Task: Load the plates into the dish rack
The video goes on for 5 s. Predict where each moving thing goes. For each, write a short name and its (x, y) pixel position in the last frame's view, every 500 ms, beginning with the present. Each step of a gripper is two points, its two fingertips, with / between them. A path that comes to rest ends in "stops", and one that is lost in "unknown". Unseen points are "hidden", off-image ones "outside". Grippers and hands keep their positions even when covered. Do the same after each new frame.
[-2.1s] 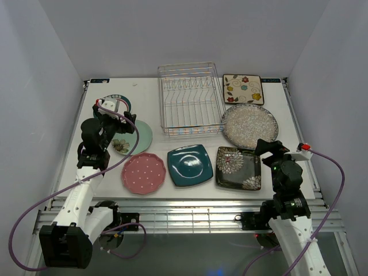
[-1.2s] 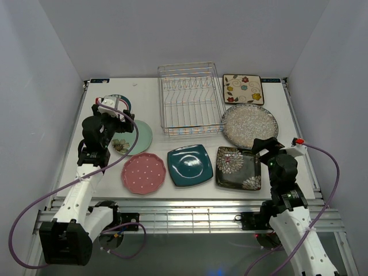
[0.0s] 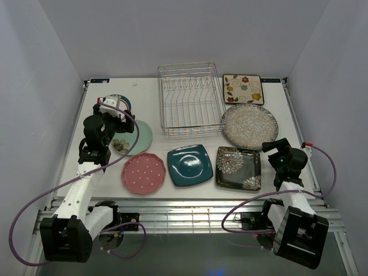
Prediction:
robot's left gripper: (115, 111)/(134, 115) (115, 111)/(134, 115) (115, 111)/(134, 115) (115, 111)/(134, 115) (115, 111)/(134, 115) (115, 111)/(134, 115) (115, 111)/(134, 115) (115, 111)/(134, 115) (115, 111)/(134, 115) (121, 113)/(139, 119) (129, 110)/(146, 120)
robot's right gripper: (265, 143)/(273, 156) (263, 143)/(270, 157) (263, 139)/(269, 152) (263, 135)/(268, 147) (263, 133)/(266, 143) (264, 139)/(266, 143) (264, 142)/(264, 143) (263, 142)/(263, 143) (264, 142)/(264, 143) (266, 141)/(266, 141) (270, 139)/(270, 139)

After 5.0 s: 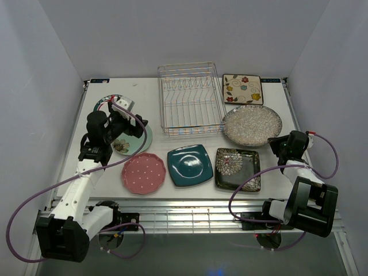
large speckled plate: (252, 125) (256, 124) (260, 124) (260, 124) (260, 125) (260, 125) (259, 126) (262, 124) (264, 122) (269, 114) (266, 102)
robot's left gripper: (131, 110)/(148, 120) (159, 115)/(171, 131) (196, 118)/(201, 138) (222, 122)/(224, 141) (240, 129)/(241, 148) (250, 132)/(250, 150) (256, 136)/(257, 149) (258, 141)/(258, 143) (260, 138)/(260, 139) (265, 133)/(265, 134) (264, 124)/(264, 125)
robot's right gripper: (270, 139)/(270, 139) (275, 136)/(275, 136) (278, 135)/(279, 135) (279, 134)/(279, 134) (278, 133)/(278, 133) (278, 133)/(279, 133) (279, 133)/(279, 133) (280, 133)/(280, 133) (283, 129)/(283, 129) (289, 122)/(289, 122) (286, 111)/(287, 112)

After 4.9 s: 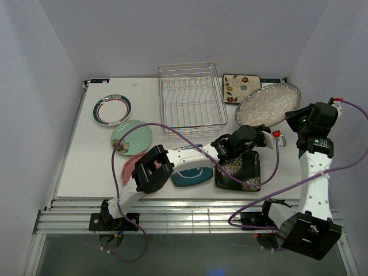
large speckled plate: (268, 105) (252, 82) (231, 72) (225, 68) (223, 65) (224, 59) (223, 61) (218, 63) (216, 66) (217, 65) (220, 61)
robot's left gripper: (264, 126)/(265, 127) (256, 108)/(257, 109) (238, 94)/(239, 94) (231, 87)/(232, 88) (231, 83)/(232, 84) (231, 80)/(232, 80) (230, 81)/(231, 81) (224, 83)/(225, 83) (223, 84)/(224, 85) (225, 84)/(226, 84) (230, 79)/(231, 80)
robot's right gripper: (287, 113)/(287, 113) (271, 87)/(272, 87) (247, 71)/(248, 71) (237, 63)/(238, 63) (235, 59)/(237, 59) (233, 55)/(235, 55) (231, 57)/(233, 57) (226, 60)/(228, 60) (225, 62)/(227, 62) (226, 61)/(228, 61) (230, 55)/(232, 55)

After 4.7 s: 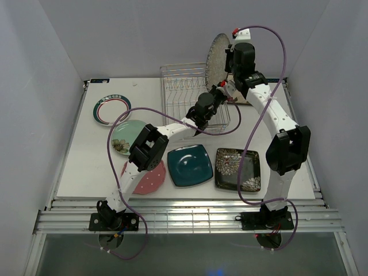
large speckled plate: (218, 64) (222, 59) (224, 60) (223, 62) (220, 68) (217, 75) (210, 75) (207, 77) (205, 78) (206, 79) (208, 80)
wire dish rack: (193, 100) (193, 100) (193, 100) (193, 100) (193, 100) (193, 101) (189, 104) (188, 107) stops
robot's left gripper: (226, 82)/(227, 83) (232, 78)/(233, 79) (232, 81)/(233, 82) (231, 81)/(232, 82) (227, 88)/(228, 89) (224, 92)/(225, 93) (220, 92)/(225, 96) (215, 92)/(228, 103) stops
robot's right gripper: (227, 59)/(229, 59) (232, 54)/(234, 53) (232, 57)/(234, 57) (232, 57)/(234, 57) (228, 66)/(229, 66) (225, 70)/(226, 70) (220, 70)/(222, 70) (216, 70)/(218, 69) (215, 70)/(217, 69) (209, 55)/(214, 54) (209, 55)/(214, 55)

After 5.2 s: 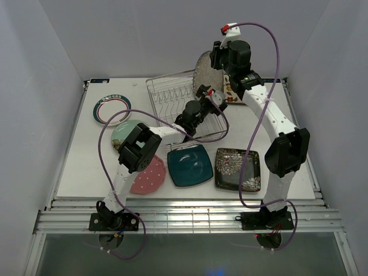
robot's left gripper: (212, 87)/(225, 99) (207, 82)/(222, 94) (183, 68)/(202, 78) (162, 75)/(181, 81) (132, 81)/(151, 80) (134, 97)/(149, 95) (138, 98)/(149, 96) (143, 98)/(149, 97) (149, 94)/(149, 94) (152, 91)/(152, 91) (154, 89)/(154, 89)
robot's right gripper: (211, 54)/(216, 53) (215, 58)/(222, 58) (224, 80)/(235, 79) (219, 111)/(234, 109) (218, 116)/(230, 114) (219, 118)/(231, 117) (221, 119)/(228, 119) (222, 118)/(226, 118) (223, 118)/(224, 118) (222, 119)/(222, 119) (221, 122)/(221, 122)

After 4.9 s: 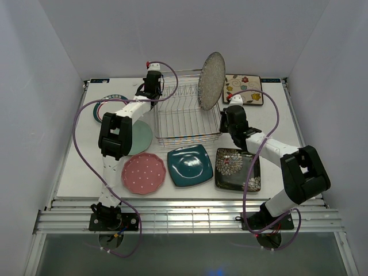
large speckled plate: (212, 81) (217, 83) stops
wire dish rack: (185, 108) (190, 108) stops
robot's left gripper: (154, 89)/(154, 89) (159, 89)/(159, 89) (156, 89)/(167, 91) (154, 89)/(168, 90) (154, 86)/(170, 88) (151, 87)/(168, 87) (145, 91)/(163, 89) (143, 96)/(161, 93) stops
robot's right gripper: (221, 122)/(221, 122) (224, 125)/(224, 125) (219, 125)/(226, 125) (215, 125)/(229, 126) (214, 124)/(231, 125) (218, 115)/(235, 116) (228, 114)/(246, 116) (254, 124)/(266, 134) (258, 119)/(264, 132) (261, 96)/(266, 109) (263, 96)/(267, 109)

